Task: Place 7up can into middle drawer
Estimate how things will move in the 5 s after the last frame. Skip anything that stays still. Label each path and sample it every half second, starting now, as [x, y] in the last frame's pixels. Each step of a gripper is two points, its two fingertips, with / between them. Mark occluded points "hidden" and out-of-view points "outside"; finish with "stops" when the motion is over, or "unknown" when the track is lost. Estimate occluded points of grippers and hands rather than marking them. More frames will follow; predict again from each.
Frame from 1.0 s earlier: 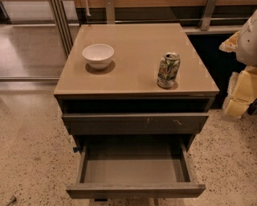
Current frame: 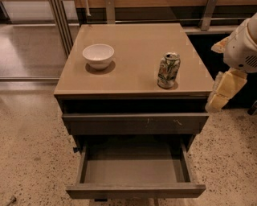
green and silver 7up can: [168, 70] [168, 70] [168, 70] [168, 71] [167, 71] [167, 71] [166, 71] [166, 75] [167, 81] [167, 95] [167, 109]
robot gripper: [211, 110]/[212, 48] [191, 97]/[198, 45] [177, 86]/[189, 42] [168, 81]/[181, 43] [164, 79]/[175, 48] [160, 77]/[168, 53] [159, 76]/[166, 55] [160, 79]/[165, 58] [163, 87]/[162, 63] [162, 101]/[161, 78] [161, 115]/[160, 94]

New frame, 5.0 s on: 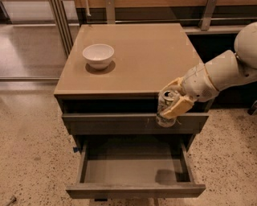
green and silver 7up can: [167, 109] [164, 128] [161, 147] [160, 150] [155, 158] [151, 163] [151, 167] [150, 167] [149, 167] stops
robot gripper: [161, 115]/[160, 94] [158, 134]/[158, 114] [155, 153]/[157, 135] [154, 156]/[155, 138] [149, 165]/[151, 147] [146, 171]/[147, 153] [145, 174]/[146, 157] [145, 174]/[145, 157] [144, 174]/[144, 157] [144, 173]/[144, 156] [144, 173]/[144, 154]

